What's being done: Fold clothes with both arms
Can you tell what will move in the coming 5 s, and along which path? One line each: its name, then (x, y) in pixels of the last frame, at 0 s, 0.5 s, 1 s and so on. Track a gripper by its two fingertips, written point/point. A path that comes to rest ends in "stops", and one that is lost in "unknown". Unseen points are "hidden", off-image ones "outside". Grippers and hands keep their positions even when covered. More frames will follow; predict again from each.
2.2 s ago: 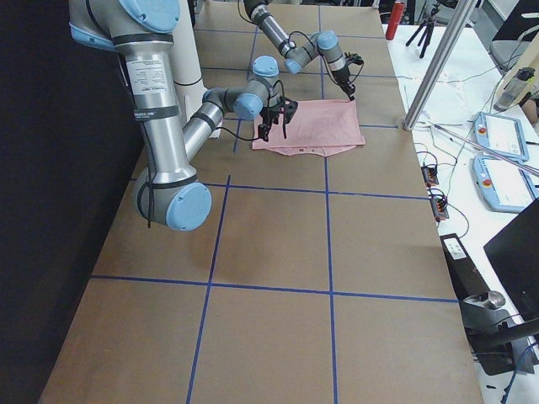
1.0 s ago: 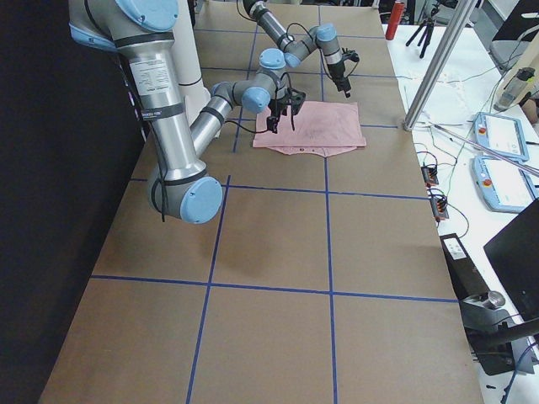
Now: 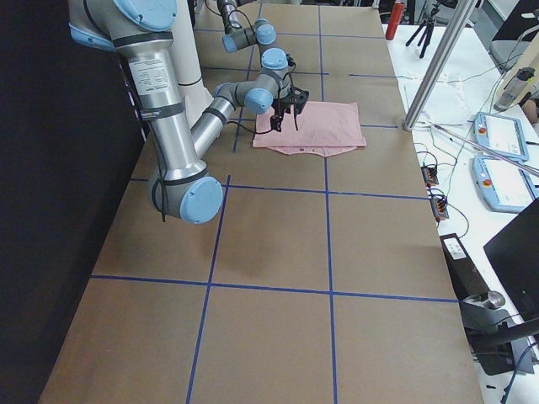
robot's left gripper: (273, 92)/(282, 100) (262, 96)/(271, 104) (255, 98)/(264, 106) (253, 97)/(262, 105) (251, 98)/(260, 106) (253, 98)/(262, 106) (256, 99)/(263, 106) (257, 101)/(262, 106) (259, 104)/(259, 104) (260, 99)/(260, 99) (261, 98)/(261, 98)
robot's right gripper: (288, 114)/(280, 131) (288, 114)/(280, 131) (289, 114)/(280, 131) (289, 114)/(280, 131) (289, 114)/(280, 131) (289, 114)/(281, 131) (289, 114)/(281, 131) (289, 114)/(281, 131) (289, 114)/(281, 131) (286, 119)/(276, 134) (277, 126)/(265, 139)

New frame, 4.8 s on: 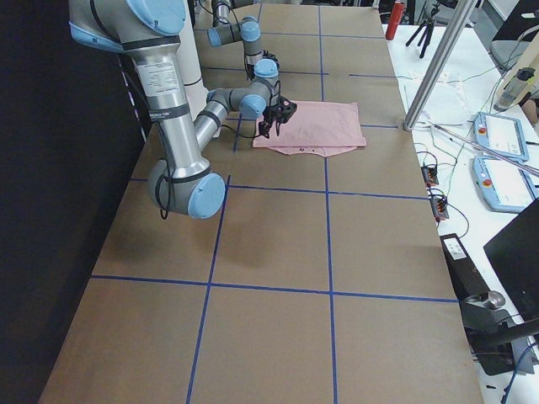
pink garment: (309, 128) (309, 128) (309, 128) (309, 128) (309, 128) (309, 128) (309, 128) (309, 129) (309, 128) (301, 126) (291, 124)
robot's left gripper: (260, 98)/(261, 99) (261, 98)/(261, 98) (261, 98)/(261, 98) (261, 97)/(261, 98) (261, 97)/(261, 98) (261, 98)/(261, 98) (261, 98)/(261, 98) (261, 98)/(261, 98) (260, 97)/(260, 97) (249, 92)/(249, 92) (238, 86)/(238, 86)
robot's right gripper: (279, 123)/(268, 137) (275, 130)/(263, 141) (272, 135)/(259, 145) (268, 135)/(256, 145) (266, 135)/(254, 145) (265, 136)/(254, 145) (263, 139)/(257, 144) (261, 139)/(261, 139) (263, 135)/(262, 135) (251, 126)/(251, 126) (243, 119)/(242, 120)

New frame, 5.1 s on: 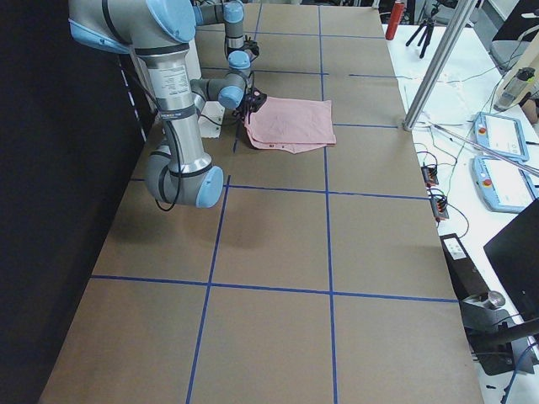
pink garment: (290, 124) (295, 125) (301, 126) (306, 128) (311, 129) stops
robot's left gripper: (239, 86)/(239, 86) (264, 82)/(264, 82) (279, 87)/(280, 87) (308, 93)/(308, 93) (332, 85)/(337, 87) (332, 77)/(342, 82) (333, 48)/(338, 54) (332, 12)/(331, 21) outside/(314, 5) (313, 1)/(309, 9) (310, 1)/(306, 9)
robot's right gripper: (245, 119)/(244, 120) (273, 122)/(272, 122) (288, 123)/(288, 124) (312, 126)/(312, 127) (344, 126)/(338, 134) (363, 125)/(352, 140) (378, 147)/(374, 165) (364, 205)/(370, 228) (323, 251)/(328, 281) (314, 257)/(318, 287) (315, 255)/(316, 285)

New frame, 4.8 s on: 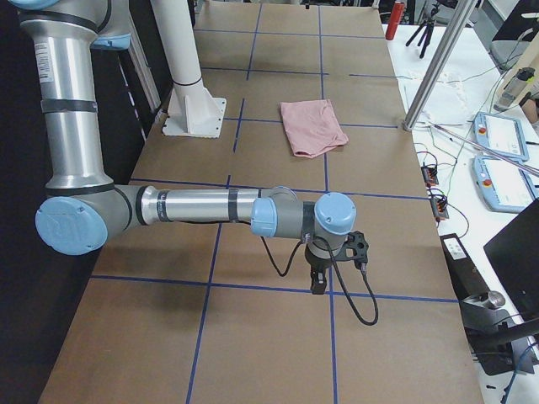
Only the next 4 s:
robot's left gripper: (311, 2)/(307, 10) outside/(305, 5) outside/(302, 2) stops

